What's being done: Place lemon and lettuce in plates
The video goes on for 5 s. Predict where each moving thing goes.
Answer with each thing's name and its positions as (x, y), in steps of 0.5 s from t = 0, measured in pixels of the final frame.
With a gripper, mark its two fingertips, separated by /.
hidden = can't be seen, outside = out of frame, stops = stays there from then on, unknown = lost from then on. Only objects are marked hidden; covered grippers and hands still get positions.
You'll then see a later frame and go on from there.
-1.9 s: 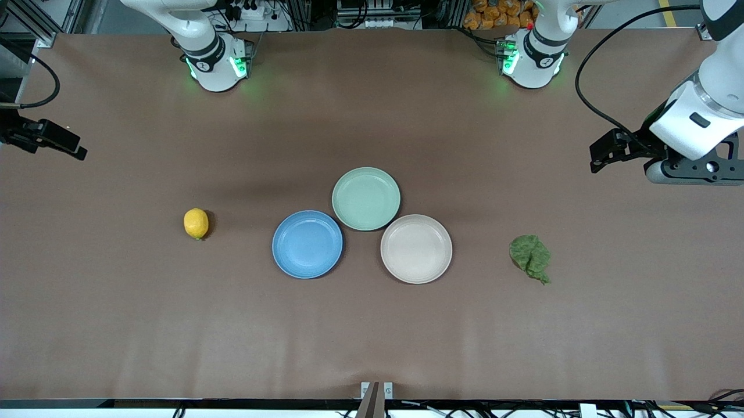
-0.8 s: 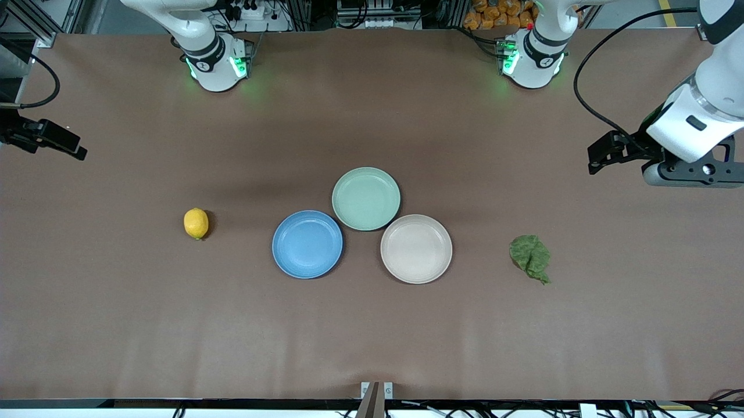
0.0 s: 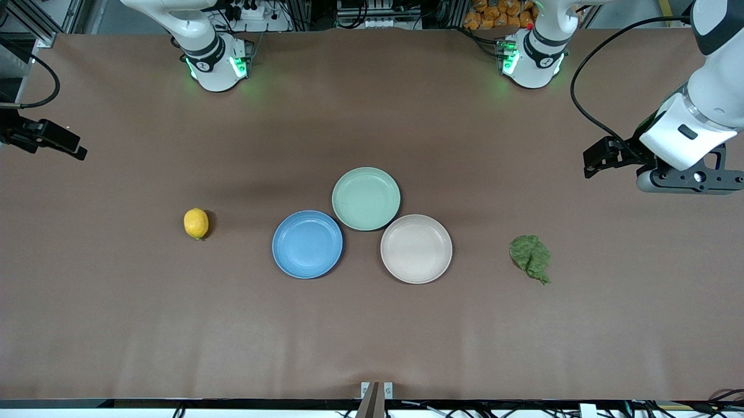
robot's left gripper: (588, 174)/(636, 176) (588, 174)/(636, 176) (587, 174)/(635, 176) (580, 195)/(626, 197) (559, 226)/(600, 228) (543, 231)/(581, 232) (528, 222)/(564, 224) (536, 222)/(571, 222) (521, 227)/(555, 229) (514, 236)/(547, 237) (526, 249)/(558, 247)
robot's right gripper: (39, 149)/(83, 155) (39, 149)/(83, 155) (39, 149)/(83, 155) (39, 149)/(83, 155) (39, 149)/(83, 155) (39, 149)/(83, 155) (39, 149)/(83, 155) (39, 149)/(83, 155) (40, 151)/(84, 157) (69, 173)/(110, 179) (91, 197)/(129, 203)

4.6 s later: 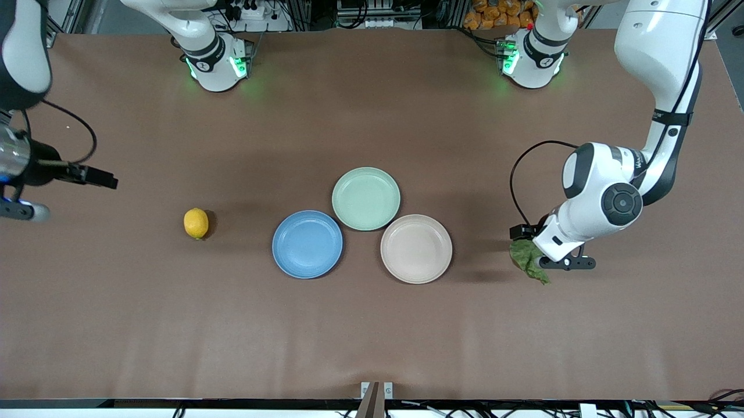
green lettuce leaf: (531, 257) (531, 257) (531, 257) (531, 257) (531, 257) (531, 257) (534, 258) (535, 263) (516, 264) (465, 255) (438, 248)
robot's left gripper: (515, 238)/(548, 238) (529, 252)/(560, 250) (529, 256)/(560, 253) (516, 255)/(547, 254) (517, 262)/(547, 261) (517, 266)/(546, 265) (528, 267)/(538, 267) (535, 271)/(537, 271) (518, 271)/(520, 271) (467, 260)/(468, 259) (435, 248)/(437, 247)
robot's right gripper: (74, 177)/(114, 183) (95, 200)/(133, 206) (114, 210)/(150, 215) (137, 222)/(170, 227) (161, 230)/(192, 234) (170, 227)/(200, 229) (175, 224)/(204, 226) (177, 224)/(206, 226) (183, 224)/(209, 225) (192, 225)/(210, 226) (193, 225)/(211, 225)

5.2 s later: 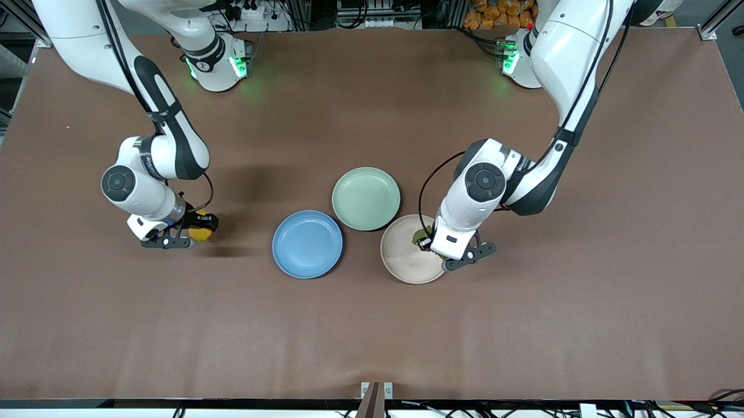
yellow lemon: (200, 226) (229, 231) (259, 235) (290, 238) (305, 240) stops
robot's left gripper: (433, 248)/(435, 247) (419, 245)/(432, 240) (429, 255)/(458, 242) (489, 268)/(517, 251) (510, 256)/(541, 243) (542, 230)/(576, 222) (566, 195)/(601, 188) (584, 197)/(625, 191) (584, 178)/(630, 175) (578, 164)/(625, 163) (571, 159)/(617, 160)
robot's right gripper: (194, 228)/(213, 228) (215, 235)/(234, 236) (255, 237)/(275, 238) (282, 241)/(301, 241) (295, 245)/(315, 244) (292, 246)/(322, 244) (282, 244)/(313, 243) (232, 240)/(267, 241) (168, 230)/(205, 230) (112, 219)/(152, 222) (93, 199)/(136, 202)

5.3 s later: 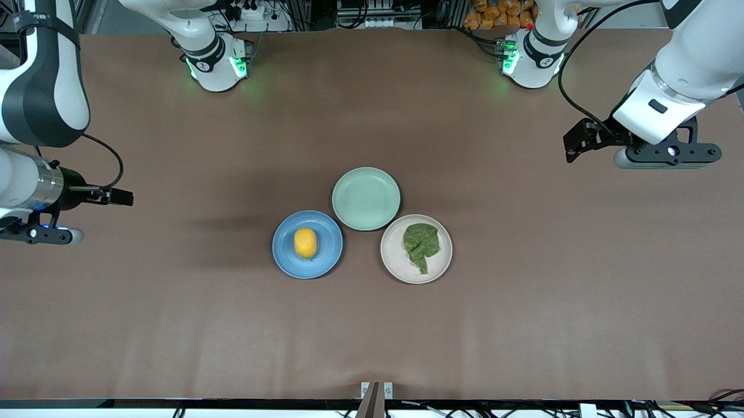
robot's right gripper: (88, 196)/(130, 200) (96, 188)/(135, 192) (83, 181)/(121, 187) (65, 170)/(106, 176) (46, 172)/(90, 179) (32, 177)/(78, 184) (21, 180)/(69, 187) (17, 162)/(67, 168) (24, 163)/(73, 168) (17, 164)/(67, 169) (6, 168)/(57, 174)

